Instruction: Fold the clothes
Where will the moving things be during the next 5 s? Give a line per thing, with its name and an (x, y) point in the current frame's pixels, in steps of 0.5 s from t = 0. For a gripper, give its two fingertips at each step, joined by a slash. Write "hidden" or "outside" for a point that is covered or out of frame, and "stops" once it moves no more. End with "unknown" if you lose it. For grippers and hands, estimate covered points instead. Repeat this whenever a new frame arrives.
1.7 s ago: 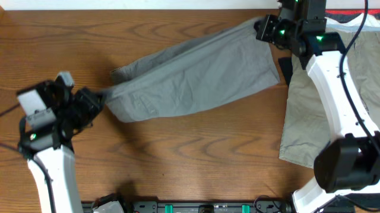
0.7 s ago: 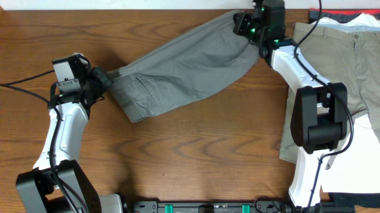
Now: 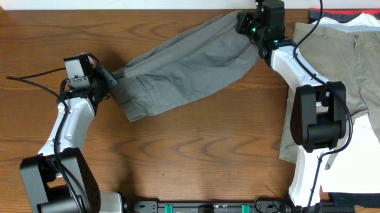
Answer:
grey shorts: (185, 70) (184, 71) (183, 73) (181, 77) (180, 85) (178, 93) (179, 93) (179, 93) (179, 93) (179, 92) (179, 91)
robot's left gripper: (104, 79)/(110, 73) (103, 87)/(115, 77) (130, 101)/(137, 97) (124, 110)/(140, 102) (128, 117)/(129, 117) (104, 120)/(112, 114) (102, 123)/(113, 115) (109, 117)/(117, 112) (109, 107)/(114, 105) (110, 108)/(114, 105) (109, 109)/(117, 104)
robot's right gripper: (237, 13)/(244, 15) (238, 37)/(250, 40) (237, 53)/(242, 54) (238, 63)/(243, 64) (248, 89)/(252, 90) (242, 80)/(246, 80) (217, 51)/(217, 51) (223, 55)/(223, 55) (200, 86)/(200, 86) (185, 63)/(185, 63) (193, 63)/(194, 63)

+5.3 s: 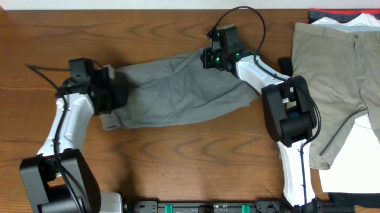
grey shorts: (179, 91) (179, 91) (179, 91) (179, 90) (179, 89) (180, 89) (182, 92) (186, 94) (189, 96) stops
robot's left gripper: (123, 95)/(128, 94) (135, 79)/(139, 79) (126, 75)/(130, 75) (124, 77)/(130, 76) (116, 59)/(122, 57) (109, 62)/(116, 60) (94, 68)/(101, 65) (99, 95)/(113, 89) (111, 127)/(126, 118) (119, 124)/(122, 122) (119, 129)/(119, 129)
robot's right gripper: (201, 56)/(202, 56) (194, 49)/(196, 49) (199, 56)/(200, 56) (207, 73)/(211, 74) (214, 83)/(218, 83) (233, 100)/(234, 100) (244, 111)/(245, 111) (243, 110)/(253, 111) (230, 94)/(246, 95) (231, 101)/(241, 101) (249, 106)/(250, 106)

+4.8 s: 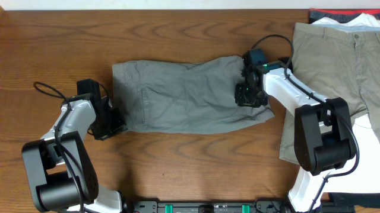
grey shorts: (189, 96) (191, 97) (192, 98) (194, 98) (194, 96) (201, 96) (196, 96) (192, 95) (197, 96) (217, 99) (224, 100)
robot's left gripper: (119, 129)/(120, 129) (107, 129)/(109, 129) (137, 79)/(138, 79) (168, 72)/(169, 72) (156, 70)/(156, 70) (150, 73)/(151, 73) (137, 71)/(139, 70) (138, 82)/(144, 79) (136, 104)/(143, 102) (134, 125)/(141, 123) (144, 116)/(158, 110)
robot's right gripper: (241, 104)/(246, 105) (250, 105)/(254, 105) (233, 69)/(236, 69) (192, 71)/(194, 71) (194, 65)/(196, 66) (239, 53)/(240, 54) (263, 51)/(263, 52) (218, 62)/(218, 62) (218, 110)/(218, 110) (259, 109)/(261, 109) (259, 108)/(261, 108)

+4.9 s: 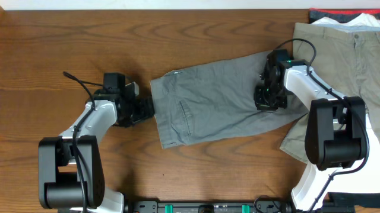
grey shorts: (224, 100) (224, 100) (224, 100) (224, 100) (224, 100) (224, 100) (224, 100) (222, 101) (177, 114) (119, 86) (136, 94)
robot's left gripper: (141, 115)/(156, 110) (149, 118)/(159, 112) (134, 118)/(147, 107) (149, 121)/(161, 110) (158, 121)/(167, 111) (155, 124)/(166, 113) (166, 119)/(172, 114) (165, 122)/(166, 121) (110, 111)/(110, 111) (70, 69)/(71, 69) (115, 71)/(116, 71)
robot's right gripper: (259, 108)/(261, 108) (255, 105)/(257, 105) (240, 96)/(249, 95) (218, 109)/(220, 108) (217, 115)/(218, 115) (217, 114)/(218, 114) (216, 114)/(218, 113) (217, 114)/(218, 113) (220, 83)/(222, 83) (225, 81)/(227, 81) (225, 81)/(227, 81)

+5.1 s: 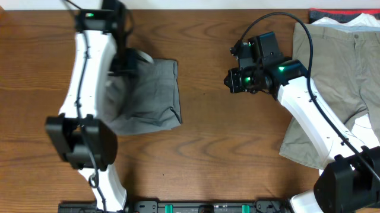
grey shorts: (140, 96) (157, 102) (153, 101) (150, 102) (155, 103) (166, 104) (170, 106) (171, 104) (173, 100) (175, 96) (177, 97)
robot's left gripper: (128, 74)/(129, 74) (158, 85)/(158, 85) (139, 81)/(140, 81) (114, 82)/(115, 82) (125, 84)/(126, 84) (151, 84)/(152, 84) (169, 89)/(169, 89) (173, 82)/(191, 78) (134, 89)/(160, 80) (146, 93)/(156, 91) (149, 101)/(159, 100)
robot's right gripper: (225, 81)/(227, 81) (228, 83)/(231, 83) (191, 97)/(193, 96) (143, 98)/(144, 97) (141, 78)/(142, 77) (155, 56)/(156, 56) (164, 61)/(165, 60) (207, 63)/(207, 63) (208, 75)/(209, 75) (199, 103)/(201, 102) (218, 111)/(219, 111)

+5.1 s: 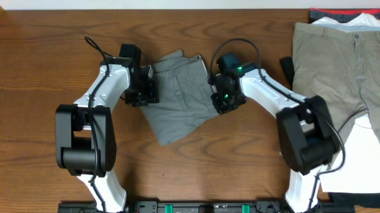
grey shorts: (177, 97) (177, 98) (179, 95) (182, 93) (185, 93) (190, 93) (199, 93) (209, 93) (213, 95) stops
robot's left gripper: (149, 101)/(159, 100) (154, 101)/(155, 100) (151, 105)/(152, 105) (145, 99)/(156, 97) (141, 81)/(154, 80) (151, 100)/(158, 100) (146, 99)/(161, 99) (160, 93)/(170, 92) (170, 118)/(172, 117) (169, 114)/(179, 111) (159, 96)/(177, 91)
robot's right gripper: (218, 109)/(219, 109) (196, 71)/(197, 71) (198, 71)/(199, 71) (203, 75)/(204, 75) (206, 109)/(208, 109) (225, 113)/(226, 113) (261, 94)/(262, 94) (244, 76)/(247, 76) (240, 81)/(245, 81) (223, 97)/(225, 97) (225, 104)/(226, 104)

